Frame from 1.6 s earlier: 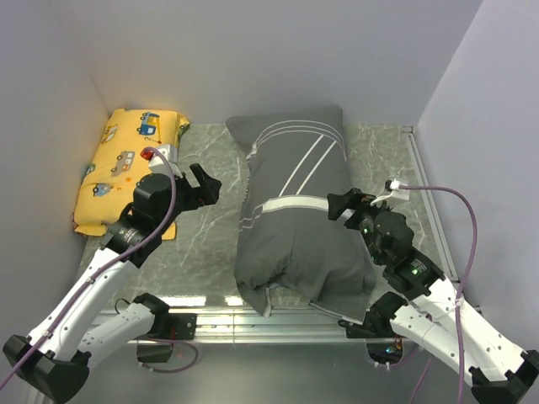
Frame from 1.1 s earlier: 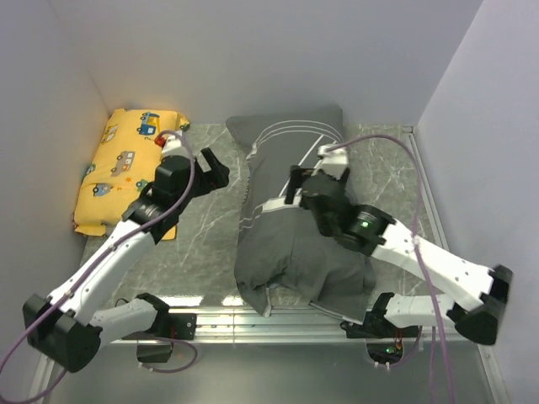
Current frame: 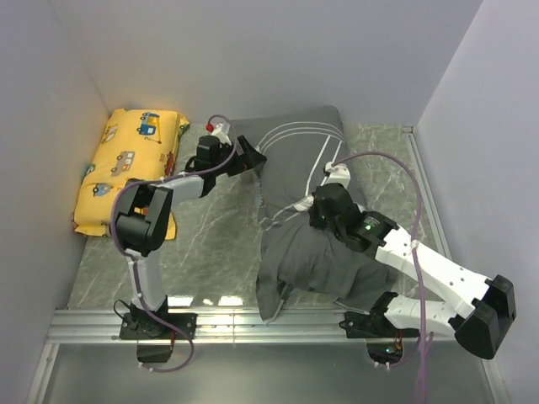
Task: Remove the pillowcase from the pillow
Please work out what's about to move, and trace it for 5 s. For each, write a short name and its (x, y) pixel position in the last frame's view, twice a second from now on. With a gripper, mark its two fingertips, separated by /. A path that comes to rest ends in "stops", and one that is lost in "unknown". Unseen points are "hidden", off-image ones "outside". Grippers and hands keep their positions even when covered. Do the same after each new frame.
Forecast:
grey-blue striped pillowcase: (312, 210) (316, 217) (310, 218) (289, 212) (270, 206) (276, 209) (276, 209) (279, 194) (282, 179) stops
robot's left gripper: (249, 166)/(266, 159) (260, 160)/(271, 154) (258, 159)/(258, 159) (245, 114)/(245, 114) (279, 133)/(279, 133) (252, 111)/(280, 109) (241, 167)/(268, 170) (268, 191)/(294, 200) (269, 181)/(280, 184) (252, 148)/(252, 148) (266, 164)/(266, 164)
robot's right gripper: (311, 210)/(311, 210) (320, 212)/(320, 212) (324, 210)/(324, 210) (315, 195)/(315, 195) (305, 190)/(316, 194) (314, 138)/(332, 144) (291, 256)/(306, 255) (323, 198)/(323, 198) (334, 197)/(334, 197) (348, 195)/(348, 195) (311, 180)/(330, 184)

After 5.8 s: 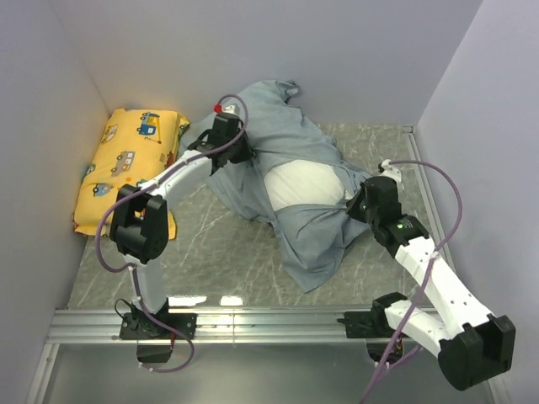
grey-blue striped pillowcase: (280, 175) (280, 176) (280, 177) (280, 177) (280, 177) (278, 176) (269, 173) (263, 172) (263, 173) (263, 175) (257, 178)
white pillow: (282, 173) (282, 174) (282, 175) (282, 175) (282, 175) (280, 175) (272, 173) (266, 172) stops
robot's left gripper: (253, 154)/(253, 154) (258, 159)/(264, 158) (249, 157)/(270, 157) (280, 161)/(305, 167) (301, 193)/(327, 204) (311, 182)/(311, 182) (267, 161)/(267, 161) (261, 181)/(261, 181) (265, 178)/(265, 178) (269, 179)/(269, 179) (264, 176)/(264, 176)
robot's right gripper: (349, 203)/(349, 203) (333, 217)/(333, 217) (334, 215)/(334, 215) (336, 216)/(336, 216) (337, 215)/(337, 215) (341, 213)/(341, 213) (339, 203)/(339, 203) (334, 204)/(342, 208) (323, 191)/(340, 194) (310, 188)/(330, 189) (355, 190)/(355, 190)

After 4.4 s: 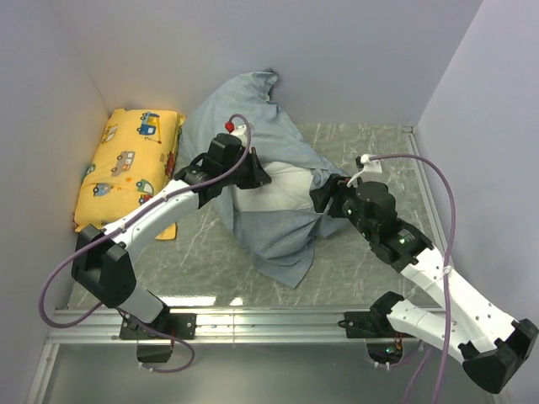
grey-blue striped pillowcase: (264, 174) (258, 177) (253, 180) (245, 174) (257, 176) (265, 170) (263, 168) (261, 167) (260, 169) stops
white pillow: (267, 173) (265, 172) (264, 172) (265, 167) (274, 161) (281, 157) (281, 156) (278, 151) (278, 153) (277, 156) (281, 164)
robot's left gripper: (269, 179)/(269, 179) (267, 178)/(267, 178) (258, 169)/(258, 169) (280, 144)/(280, 144) (288, 131)/(288, 131) (310, 138)/(310, 138) (313, 140)/(313, 140) (302, 121)/(302, 121) (299, 126)/(299, 126) (298, 134)/(298, 134) (315, 142)/(315, 142)
robot's right gripper: (312, 191)/(331, 192) (345, 191)/(345, 191) (326, 180)/(326, 180) (294, 199)/(304, 204) (328, 191)/(342, 198) (309, 192)/(325, 194) (319, 214)/(319, 214) (325, 231)/(325, 231) (318, 227)/(318, 227) (309, 218)/(317, 223) (339, 197)/(355, 202)

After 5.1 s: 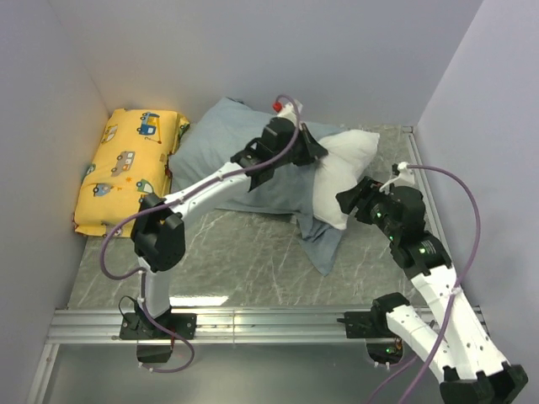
grey-blue striped pillowcase: (261, 173) (268, 175) (268, 175) (259, 177) (250, 179) (250, 182) (251, 184) (251, 186) (251, 187) (251, 190) (252, 192)
white pillow: (284, 167) (292, 178) (293, 178) (294, 175) (295, 173) (300, 182) (304, 190) (304, 191) (306, 193) (306, 196) (306, 197)
robot's left gripper: (327, 153)/(327, 153) (341, 174)/(344, 174) (295, 155)/(318, 156) (289, 183)/(299, 184) (229, 153)/(229, 153) (246, 194)/(246, 194) (256, 208)/(256, 208) (254, 222)/(254, 222) (255, 220)/(255, 220) (267, 145)/(293, 144) (286, 156)/(302, 158)
robot's right gripper: (337, 195)/(355, 201) (343, 202)/(344, 202) (343, 204)/(343, 204) (344, 196)/(344, 196) (364, 180)/(364, 180) (357, 187)/(368, 192) (308, 216)/(322, 216) (326, 170)/(352, 177) (340, 186)/(340, 186) (343, 190)/(343, 190) (343, 192)/(343, 192)

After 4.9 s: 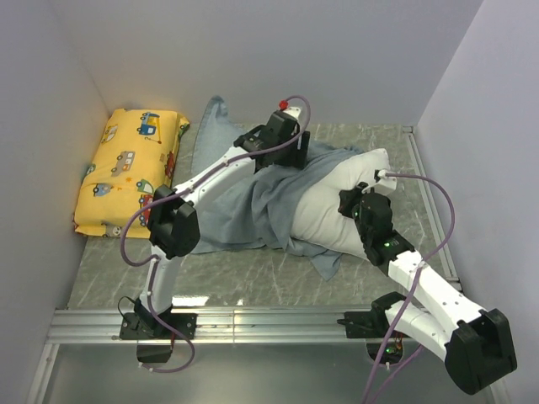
grey-blue striped pillowcase: (253, 191) (248, 198) (246, 200) (244, 199) (244, 199) (245, 197) (250, 190) (249, 222) (250, 222) (247, 221) (245, 221)
white pillow: (307, 198) (306, 194) (305, 193) (304, 194) (304, 193) (303, 190) (305, 184) (309, 212) (284, 213) (288, 216) (291, 219)
robot's left gripper: (284, 158)/(305, 162) (255, 133)/(255, 133) (236, 130)/(236, 130) (222, 114)/(245, 107) (245, 225)/(272, 225) (263, 225)/(263, 225) (219, 184)/(219, 184) (227, 157)/(227, 157) (257, 156)/(257, 156) (255, 159)/(255, 159) (261, 149)/(264, 149)
robot's right gripper: (342, 192)/(342, 192) (349, 187)/(349, 187) (356, 187)/(356, 187) (345, 180)/(363, 187) (332, 191)/(354, 195) (323, 217)/(343, 220) (348, 178)/(348, 178) (358, 169)/(358, 169) (311, 177)/(314, 177) (332, 135)/(350, 140) (292, 214)/(307, 214)

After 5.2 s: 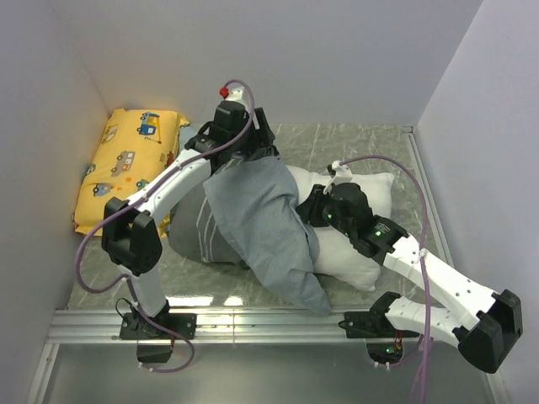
grey-blue striped pillowcase: (244, 221) (243, 220) (241, 220) (235, 225) (237, 224) (248, 213) (252, 208) (254, 203) (248, 200) (243, 196) (232, 194)
white pillow: (292, 221) (292, 221) (293, 222) (286, 227) (288, 219) (309, 199) (314, 200) (314, 200) (313, 199) (313, 198) (312, 193)
robot's left gripper: (253, 141)/(274, 137) (269, 169)/(299, 170) (279, 192)/(279, 192) (266, 200)/(266, 200) (255, 192)/(255, 192) (214, 175)/(214, 175) (206, 151)/(231, 143) (248, 197)/(277, 193) (254, 211)/(254, 211) (234, 198)/(234, 198) (192, 186)/(192, 186)
robot's right gripper: (297, 208)/(302, 208) (292, 212)/(292, 212) (285, 221)/(290, 219) (292, 194)/(313, 195) (302, 190)/(302, 190) (331, 171)/(331, 171) (339, 171)/(339, 171) (336, 169)/(347, 172) (320, 171)/(342, 173) (303, 198)/(303, 198) (327, 181)/(327, 181)

